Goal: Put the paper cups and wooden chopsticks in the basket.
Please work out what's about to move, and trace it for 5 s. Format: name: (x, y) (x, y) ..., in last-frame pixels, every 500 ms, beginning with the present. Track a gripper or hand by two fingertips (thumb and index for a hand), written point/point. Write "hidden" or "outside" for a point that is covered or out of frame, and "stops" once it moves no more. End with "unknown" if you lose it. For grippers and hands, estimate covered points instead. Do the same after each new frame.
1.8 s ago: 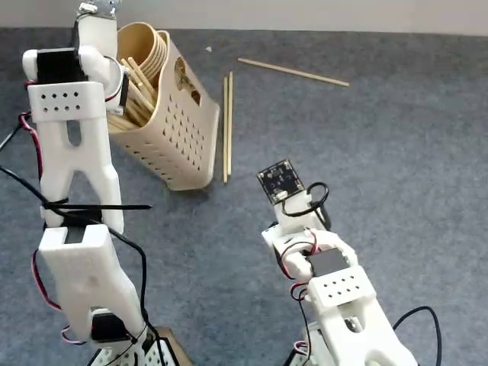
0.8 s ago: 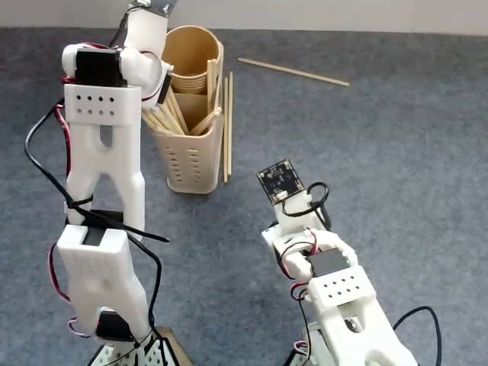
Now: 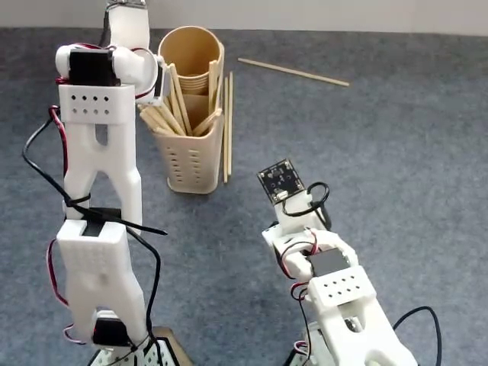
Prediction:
beige perforated basket: (191, 124) (191, 124) (191, 124) (191, 123) (191, 120) (191, 120) (191, 120) (191, 119) (191, 119) (191, 119) (171, 115)
stack of brown paper cups: (191, 60) (191, 60) (191, 60) (192, 58) (194, 56) (194, 56) (194, 56) (192, 55) (192, 55) (192, 55) (153, 50)
left gripper: (149, 96)/(159, 97) (149, 99)/(159, 100) (149, 99)/(159, 100) (149, 98)/(159, 99) (149, 96)/(159, 97) (149, 95)/(160, 95) (146, 92)/(158, 92) (119, 74)/(132, 75) (182, 132)/(193, 149) (179, 122)/(190, 147) (166, 118)/(173, 137)

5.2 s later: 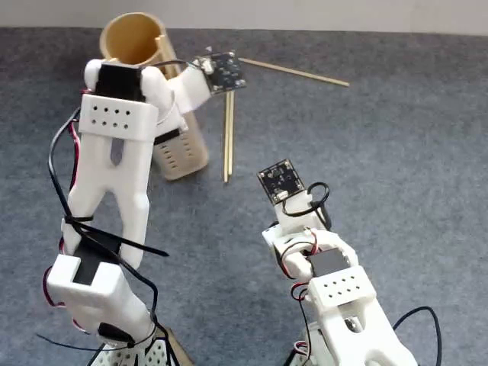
beige perforated basket: (161, 114) (157, 122) (153, 130) (151, 131) (157, 133) stops
stack of brown paper cups: (133, 47) (130, 57) (126, 67) (122, 67) (133, 69) stops
wooden chopstick: (226, 130) (226, 130) (226, 130) (226, 130) (226, 130) (226, 130) (226, 130) (226, 130) (227, 122) (232, 83) (219, 66)
wooden chopstick: (230, 124) (230, 124) (230, 124) (230, 124) (230, 124) (230, 124) (230, 124) (230, 124) (231, 116) (234, 76) (219, 58)
left gripper: (159, 118)/(165, 133) (156, 128)/(162, 141) (152, 138)/(158, 150) (149, 136)/(155, 148) (156, 126)/(177, 165) (50, 99)/(69, 122) (48, 139)/(63, 154) (46, 179)/(58, 186) (44, 211)/(54, 211) stops
right gripper: (273, 223)/(288, 216) (273, 223)/(288, 216) (273, 223)/(288, 216) (273, 223)/(288, 216) (273, 223)/(288, 216) (279, 220)/(297, 214) (259, 197)/(274, 193) (240, 174)/(251, 172) (226, 148)/(234, 148) (233, 110)/(242, 109) (219, 92)/(232, 86)

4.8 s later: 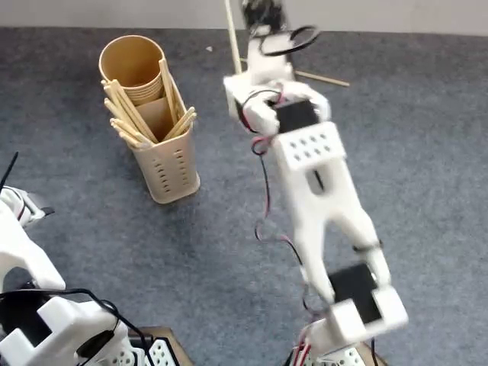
wooden chopstick: (236, 59) (194, 76) (153, 93) (155, 112) (157, 131) (159, 143) stops
wooden chopstick: (236, 52) (193, 66) (149, 81) (157, 103) (166, 126) (171, 140) stops
left gripper: (44, 211)/(55, 211) (46, 213)/(56, 213) (47, 214)/(58, 214) (48, 215)/(58, 215) (48, 215)/(59, 215) (53, 217)/(63, 217) (65, 218)/(75, 219) (70, 236)/(80, 237) (69, 236)/(79, 237) (59, 243)/(69, 244) (55, 246)/(65, 247)
right gripper: (238, 87)/(246, 85) (190, 99)/(210, 88) (143, 111)/(173, 91) (196, 105)/(224, 89) (250, 100)/(275, 88) (293, 92)/(315, 84) (319, 80)/(342, 78) (313, 82)/(340, 79) (311, 117)/(335, 113) (318, 110)/(343, 105) (323, 130)/(348, 124)
human hand: outside outside outside outside outside outside (322, 326)/(340, 307) (313, 347)/(343, 343) outside (339, 364)/(368, 361) outside

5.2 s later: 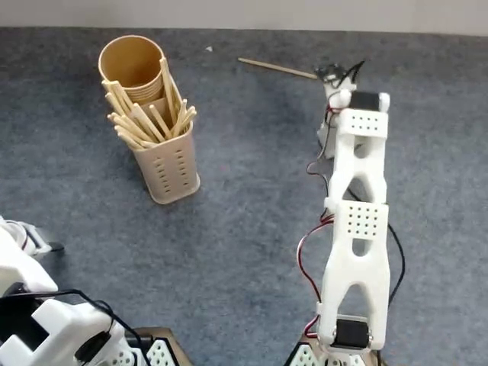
left gripper: (55, 246)/(65, 247) (63, 245)/(73, 246) (65, 249)/(75, 250) (64, 252)/(74, 253) (64, 256)/(74, 256) (63, 259)/(73, 259) (61, 263)/(71, 263) (65, 255)/(75, 255) (73, 241)/(84, 242) (90, 237)/(100, 238) (108, 244)/(117, 246)
right gripper: (325, 145)/(348, 139) (328, 106)/(354, 98) (318, 113)/(345, 104) (319, 119)/(345, 110) (319, 107)/(347, 97) (319, 95)/(349, 84) (323, 105)/(351, 92) (326, 134)/(350, 122) (326, 166)/(348, 157) (321, 206)/(340, 200) (313, 243)/(328, 240)
human hand: outside (335, 353)/(377, 358) (324, 356)/(357, 355) (342, 360)/(368, 355) (345, 350)/(369, 348) (349, 341)/(370, 341) outside outside outside outside outside

